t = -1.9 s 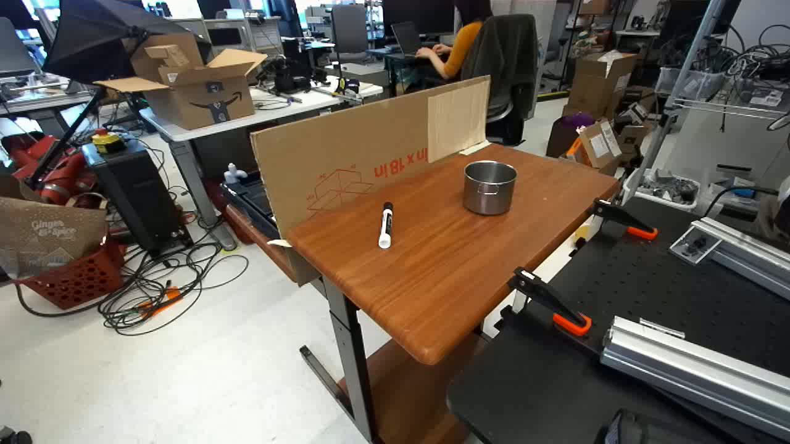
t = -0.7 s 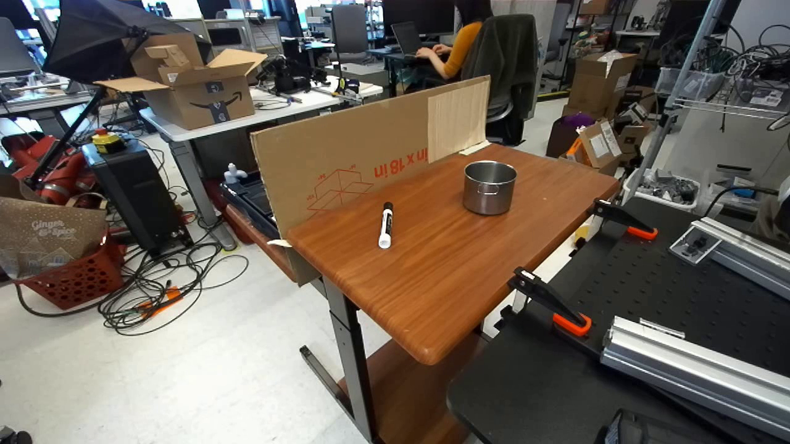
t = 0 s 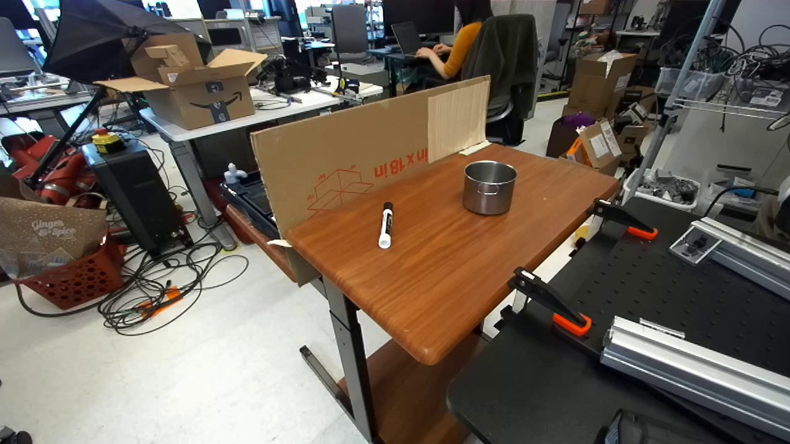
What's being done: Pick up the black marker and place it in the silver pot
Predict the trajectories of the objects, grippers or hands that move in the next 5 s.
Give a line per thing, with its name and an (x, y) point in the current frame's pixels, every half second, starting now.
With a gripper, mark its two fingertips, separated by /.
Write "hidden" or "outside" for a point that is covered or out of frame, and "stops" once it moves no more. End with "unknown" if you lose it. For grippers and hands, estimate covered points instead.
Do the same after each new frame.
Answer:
black and white marker: (386, 226) (386, 226) (386, 226) (386, 226) (386, 226) (386, 226) (386, 226) (386, 226) (386, 226) (386, 226) (389, 206)
gripper: outside (650, 5)/outside (534, 38)/(479, 4) (473, 68)/(410, 48) (454, 97)/(395, 90) (432, 132)/(376, 131) (426, 165)/(373, 169) (420, 186)/(370, 191) (415, 202)/(368, 209) (403, 211)/(378, 216) (395, 212)/(385, 214)

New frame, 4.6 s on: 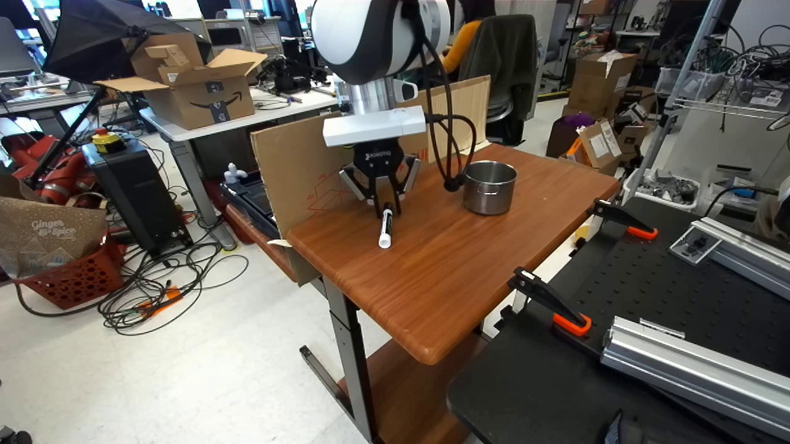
black and white marker: (386, 226) (390, 202) (394, 178) (419, 139) (441, 122) (461, 138) (475, 151) (480, 157) (484, 164) (485, 173) (485, 174)
gripper: (400, 212)/(381, 215) (394, 210)/(385, 212) (397, 166)/(387, 168) (419, 124)/(409, 126) (439, 103)/(430, 105) (460, 118)/(451, 120) (473, 128)/(463, 130) (478, 130)/(469, 132) (480, 142)/(471, 144) (481, 152)/(468, 155) (491, 144)/(453, 154)

